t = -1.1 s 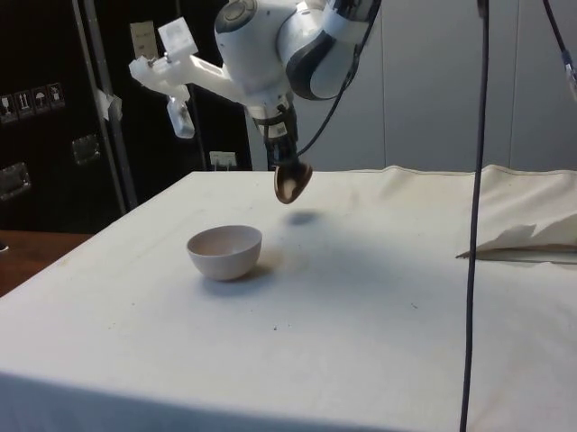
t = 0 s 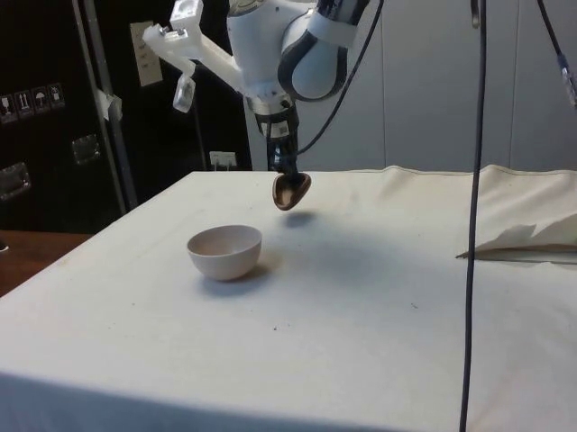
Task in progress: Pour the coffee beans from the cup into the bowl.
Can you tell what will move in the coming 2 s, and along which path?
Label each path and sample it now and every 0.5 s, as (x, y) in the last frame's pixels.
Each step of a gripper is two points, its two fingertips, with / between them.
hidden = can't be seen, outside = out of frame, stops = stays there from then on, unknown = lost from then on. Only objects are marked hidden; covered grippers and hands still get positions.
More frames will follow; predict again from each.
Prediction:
brown cup: (291, 190) (291, 192) (292, 197) (297, 210) (297, 210)
robot gripper: (292, 185)/(290, 181) (292, 188)/(290, 183) (291, 190)/(291, 184) (287, 191)/(294, 178) (283, 185)/(292, 165)

